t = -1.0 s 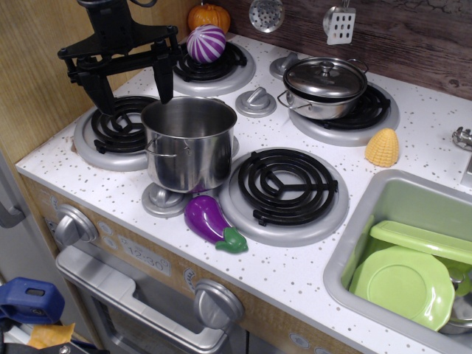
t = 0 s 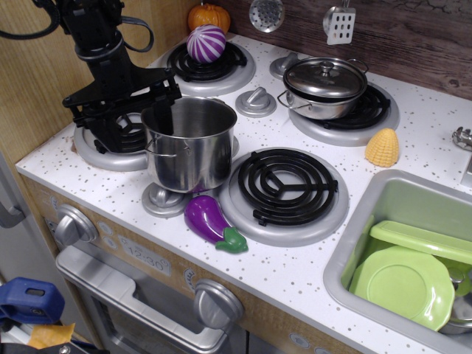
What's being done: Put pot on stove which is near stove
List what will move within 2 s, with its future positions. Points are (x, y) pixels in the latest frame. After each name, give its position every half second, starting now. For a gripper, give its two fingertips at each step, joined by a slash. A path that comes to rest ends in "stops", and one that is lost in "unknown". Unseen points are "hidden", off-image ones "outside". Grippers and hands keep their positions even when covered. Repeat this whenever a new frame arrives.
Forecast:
tall steel pot: (190, 144) (185, 142) (175, 133) (159, 111) (141, 88)
black robot gripper: (116, 153)/(168, 140) (128, 152)/(153, 146) (126, 145)/(137, 141) (109, 122)/(120, 119) (91, 96)/(103, 93)

